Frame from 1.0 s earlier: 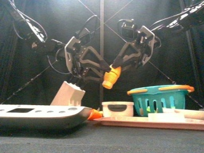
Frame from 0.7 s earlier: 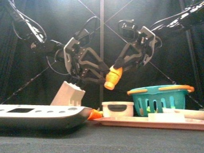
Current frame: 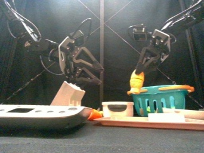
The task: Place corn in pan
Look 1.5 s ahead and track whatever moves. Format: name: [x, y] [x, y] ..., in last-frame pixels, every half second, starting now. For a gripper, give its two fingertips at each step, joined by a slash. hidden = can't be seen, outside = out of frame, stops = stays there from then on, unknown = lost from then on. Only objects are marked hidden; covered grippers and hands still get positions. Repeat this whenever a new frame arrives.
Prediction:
yellow toy corn: [137, 82] [165, 87] [181, 102] [190, 105]
right gripper: [137, 74]/[141, 74] [164, 79]/[168, 78] [177, 96]/[181, 94] [171, 96]/[177, 99]

